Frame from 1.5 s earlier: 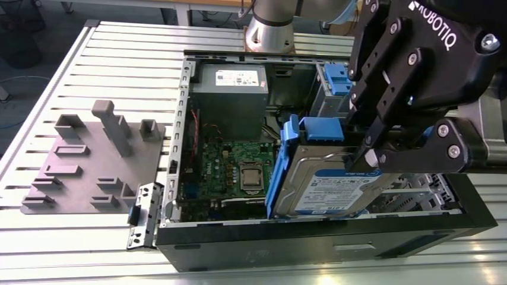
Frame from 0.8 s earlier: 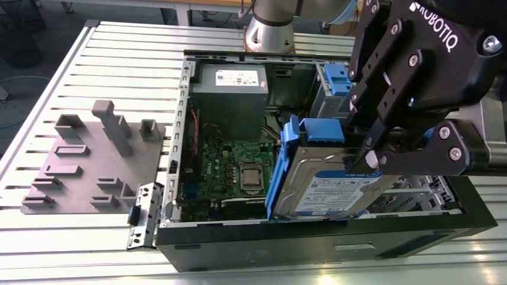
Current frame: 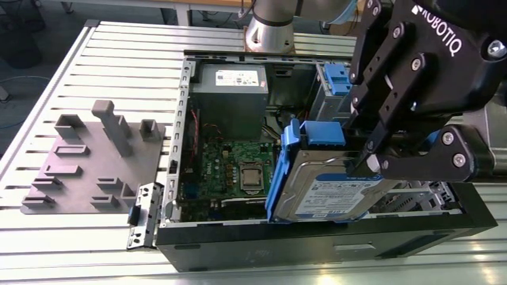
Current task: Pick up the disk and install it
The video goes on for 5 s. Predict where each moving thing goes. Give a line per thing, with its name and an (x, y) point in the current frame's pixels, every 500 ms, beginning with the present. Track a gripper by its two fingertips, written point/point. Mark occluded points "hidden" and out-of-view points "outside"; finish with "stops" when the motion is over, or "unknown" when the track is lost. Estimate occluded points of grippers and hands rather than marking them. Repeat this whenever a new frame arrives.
hard drive in blue caddy: (341, 176) (342, 176) (342, 177) (342, 178) (342, 179) (343, 180) (343, 180) (341, 177) (339, 173) (337, 169) (335, 163)
black Robotiq gripper: (349, 142)/(356, 169) (349, 143)/(357, 170) (349, 144)/(357, 171) (349, 145)/(357, 172) (350, 146)/(358, 173) (350, 147)/(358, 174) (350, 147)/(358, 175) (349, 143)/(356, 171) (347, 139)/(354, 166) (345, 134)/(352, 161) (342, 126)/(349, 152)

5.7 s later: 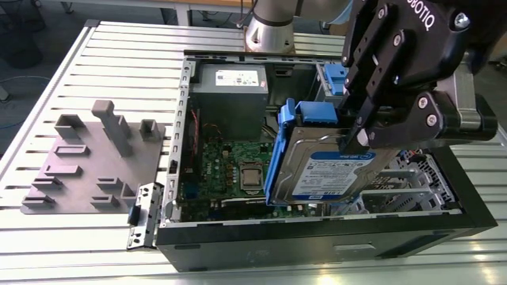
hard drive in blue caddy: (333, 158) (333, 158) (333, 158) (337, 158) (345, 158) (356, 158) (367, 158) (379, 158) (390, 159) (399, 159) (407, 160)
black Robotiq gripper: (340, 121)/(347, 146) (340, 121)/(347, 146) (340, 121)/(347, 146) (344, 121)/(352, 147) (353, 122)/(362, 147) (364, 122)/(374, 148) (377, 123)/(387, 148) (390, 123)/(401, 149) (401, 124)/(413, 149) (411, 125)/(424, 150) (420, 125)/(434, 150)

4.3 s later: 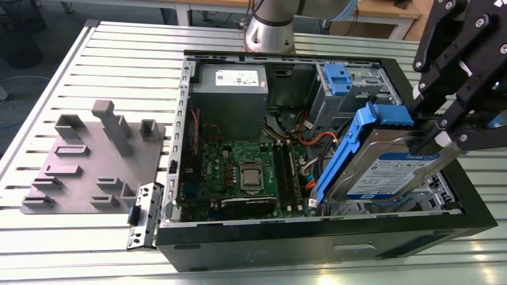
hard drive in blue caddy: (396, 159) (404, 159) (412, 160) (418, 160) (418, 160) (419, 160) (425, 161) (432, 161) (439, 161) (446, 161) (453, 161)
black Robotiq gripper: (408, 124)/(421, 150) (417, 125)/(430, 150) (426, 125)/(439, 150) (433, 126)/(447, 150) (433, 126)/(447, 150) (434, 126)/(448, 150) (441, 126)/(455, 150) (448, 127)/(463, 151) (456, 127)/(471, 151) (464, 128)/(480, 151) (473, 128)/(488, 152)

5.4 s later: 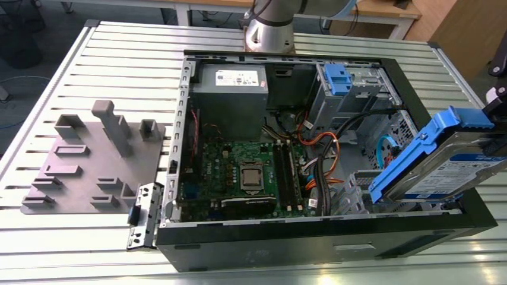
hard drive in blue caddy: (459, 161) (465, 161) (468, 160) (470, 159) (467, 157) (463, 155) (460, 152) (458, 152) stops
black Robotiq gripper: (479, 128)/(495, 152) (486, 128)/(502, 152) (490, 128)/(506, 151) (492, 127)/(506, 150) (488, 124)/(502, 147) (484, 122)/(498, 144) (479, 119)/(493, 141) (477, 119)/(491, 141) (475, 119)/(489, 141) stops

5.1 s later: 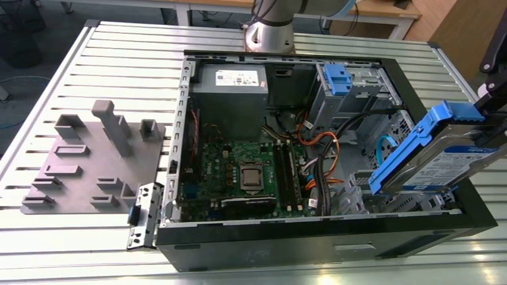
hard drive in blue caddy: (455, 153) (453, 154) (451, 154) (448, 154) (444, 151) (441, 149) (438, 148) (437, 148) (435, 149) (433, 150) (430, 152)
black Robotiq gripper: (472, 120)/(486, 142) (470, 122)/(484, 144) (468, 122)/(481, 144) (464, 122)/(477, 143) (460, 120)/(472, 141) (456, 118)/(468, 139) (452, 118)/(464, 139) (450, 119)/(462, 139) (449, 119)/(461, 139) (446, 121)/(458, 141) (443, 124)/(455, 144)

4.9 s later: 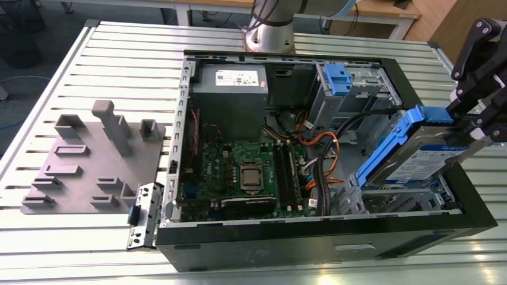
hard drive in blue caddy: (431, 151) (427, 155) (423, 158) (421, 161) (418, 164) (414, 167) (410, 170) (407, 174) (404, 178) (400, 181) (397, 183)
black Robotiq gripper: (444, 123)/(455, 143) (439, 127)/(451, 147) (435, 131)/(446, 151) (432, 135)/(442, 154) (428, 138)/(438, 157) (424, 142)/(433, 161) (420, 147)/(428, 165) (415, 151)/(424, 169) (411, 155)/(419, 172) (407, 159)/(415, 176) (404, 162)/(411, 178)

